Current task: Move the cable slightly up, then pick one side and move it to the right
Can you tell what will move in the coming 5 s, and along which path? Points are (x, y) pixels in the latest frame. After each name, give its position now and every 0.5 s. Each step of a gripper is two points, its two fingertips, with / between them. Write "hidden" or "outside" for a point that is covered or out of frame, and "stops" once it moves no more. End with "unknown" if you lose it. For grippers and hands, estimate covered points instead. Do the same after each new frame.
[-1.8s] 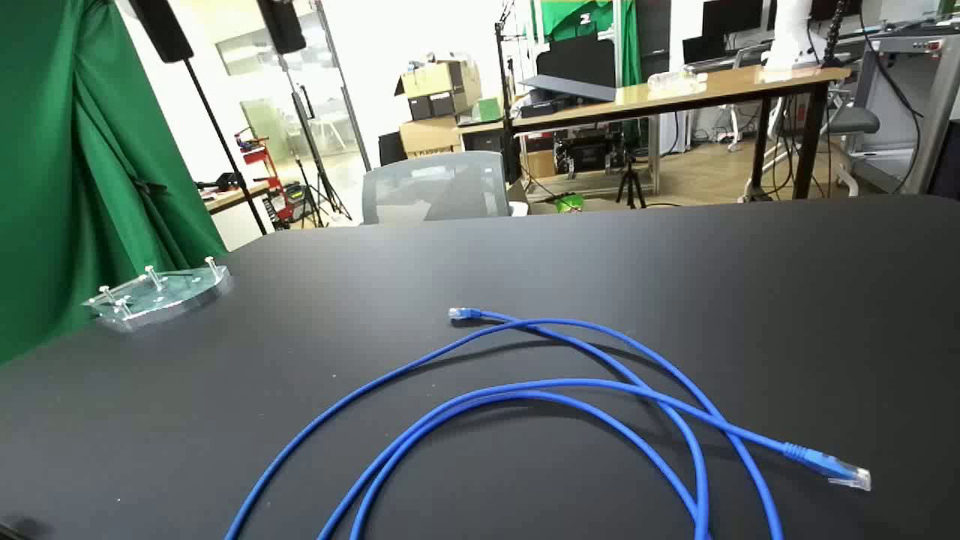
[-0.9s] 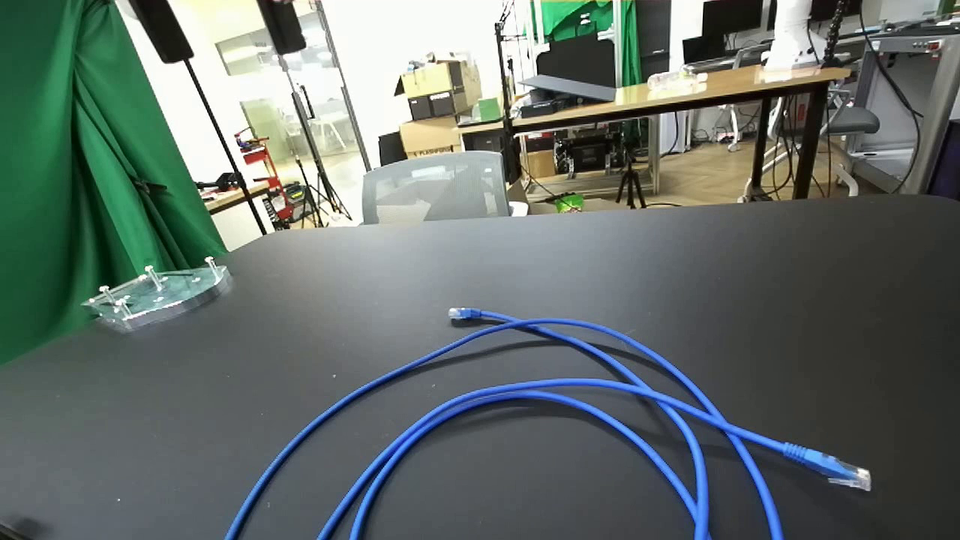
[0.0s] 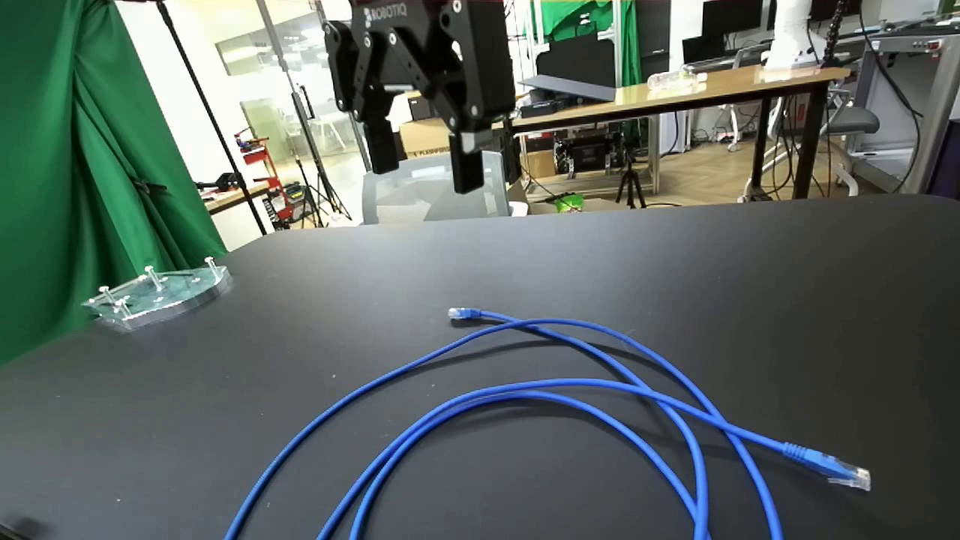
blue ethernet cable: (547, 423) (547, 423) (547, 423) (547, 423) (548, 423) (550, 421) (548, 408) (543, 386) (529, 376) (515, 377) (511, 382)
gripper: (468, 186)/(389, 171) (507, 196)/(437, 181) (578, 266)/(528, 238) (557, 315)/(520, 282) (550, 335)/(524, 307) (545, 335)/(536, 325) (548, 300)/(546, 298) (495, 221)/(492, 220) (422, 214)/(418, 213) (375, 257)/(371, 256) (411, 267)/(386, 262)

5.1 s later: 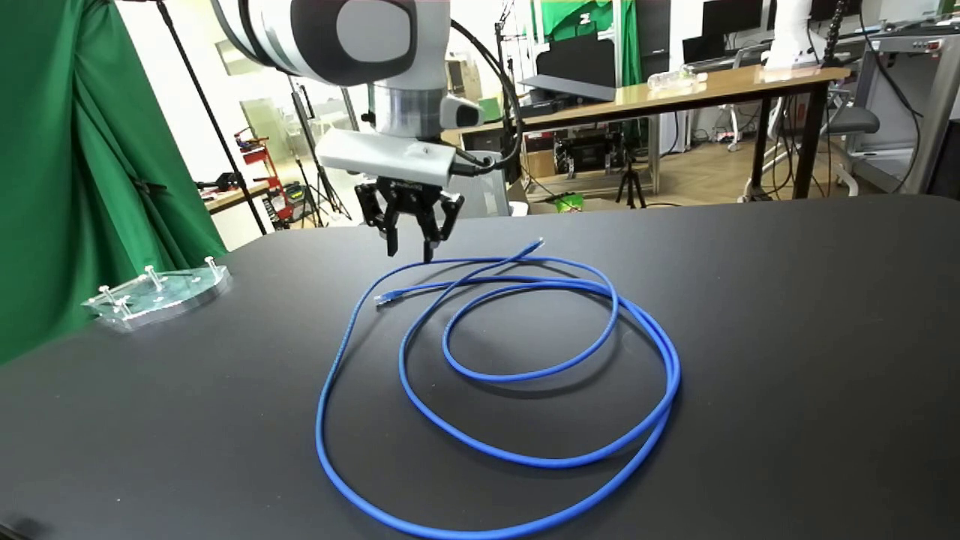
blue ethernet cable: (510, 384) (510, 384) (510, 384) (510, 384) (510, 384) (509, 381) (512, 376) (528, 373) (551, 367) (574, 361) (615, 366)
gripper: (429, 261)/(396, 255) (483, 251)/(426, 242) (526, 276)/(466, 272) (513, 259)/(456, 258) (517, 268)/(464, 266) (516, 275)/(482, 274) (504, 268)/(498, 267) (507, 255)/(504, 255) (521, 201)/(518, 202) (653, 132)/(648, 133) (866, 144)/(857, 145)

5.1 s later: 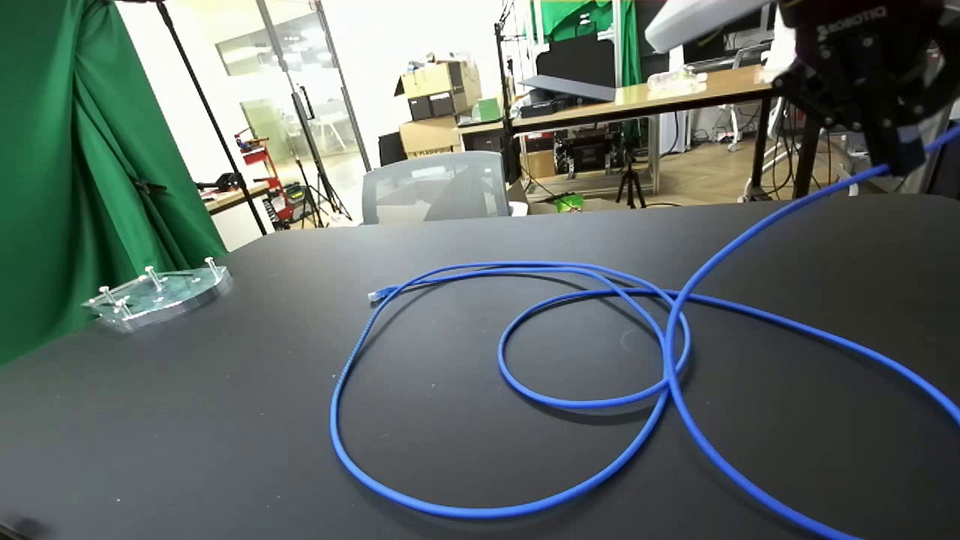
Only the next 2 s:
gripper: (908, 168)/(899, 169) (958, 272)/(948, 270) outside/(913, 250) (860, 149)/(774, 141) (685, 153)/(628, 143)

